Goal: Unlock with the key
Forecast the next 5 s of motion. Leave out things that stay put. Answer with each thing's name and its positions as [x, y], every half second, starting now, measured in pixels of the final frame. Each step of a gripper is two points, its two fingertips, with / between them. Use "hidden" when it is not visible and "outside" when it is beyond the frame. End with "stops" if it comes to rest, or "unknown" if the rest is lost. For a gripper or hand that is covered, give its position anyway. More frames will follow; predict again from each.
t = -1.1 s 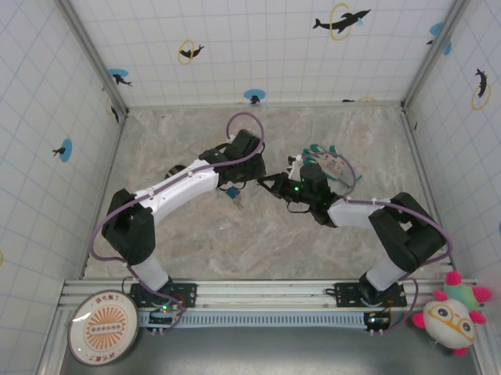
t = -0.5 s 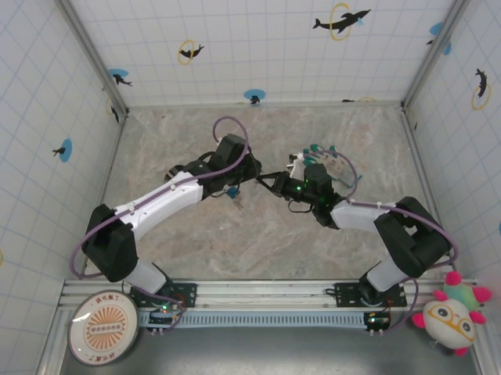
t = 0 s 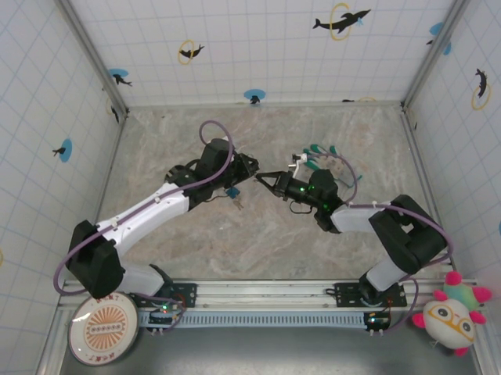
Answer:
black padlock: [253, 173] [254, 177] [257, 181] [266, 181] [271, 180] [273, 179] [277, 179] [283, 178] [276, 182] [270, 186] [271, 189]
small silver keys on a ring: [255, 180] [255, 187] [258, 191] [265, 192] [269, 195] [272, 194] [278, 193] [287, 191] [283, 196] [280, 199] [280, 199]
robot's left gripper: [250, 167]/[257, 164] [246, 179]/[253, 175] [251, 182]/[258, 178] [262, 182]/[268, 177] [268, 182]/[274, 177] [270, 180]/[276, 175] [266, 177]/[274, 170] [249, 167]/[258, 161] [247, 169]/[257, 167] [251, 175]/[260, 176] [258, 182]/[267, 183]
robot's right gripper: [259, 174]/[259, 174] [271, 172]/[273, 173] [276, 186]/[284, 187] [271, 188]/[280, 187] [270, 184]/[278, 184] [273, 179]/[276, 179] [277, 179]/[279, 179] [284, 181]/[287, 181] [277, 183]/[279, 182] [274, 189]/[276, 187] [274, 191]/[275, 189]

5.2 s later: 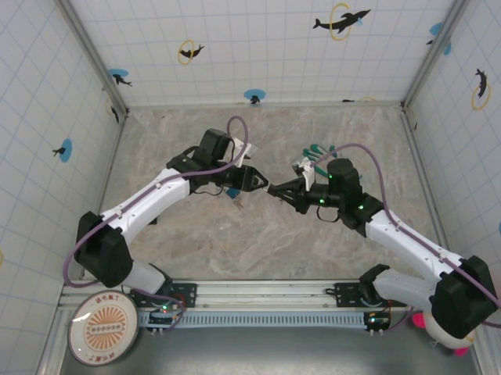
black padlock: [271, 190] [271, 191] [274, 182] [284, 180] [275, 187] stops
small silver keys on a ring: [280, 199] [283, 201] [285, 195] [290, 191] [281, 197] stops
robot's left gripper: [258, 182]/[267, 184] [262, 182]/[268, 182] [261, 187]/[267, 188] [234, 180]/[244, 179] [233, 167]/[243, 164] [236, 169]/[245, 166] [238, 170]/[247, 167] [234, 173]/[246, 168] [208, 179]/[232, 171] [149, 164]/[180, 156] [132, 187]/[158, 176]
robot's right gripper: [274, 191]/[275, 189] [275, 193]/[276, 191] [279, 184]/[281, 182] [288, 182]/[290, 181] [280, 189]/[282, 189] [270, 188]/[271, 189] [277, 184]/[281, 186] [289, 172]/[299, 175] [318, 171]/[342, 178] [362, 155]/[393, 166] [370, 175]/[398, 186]

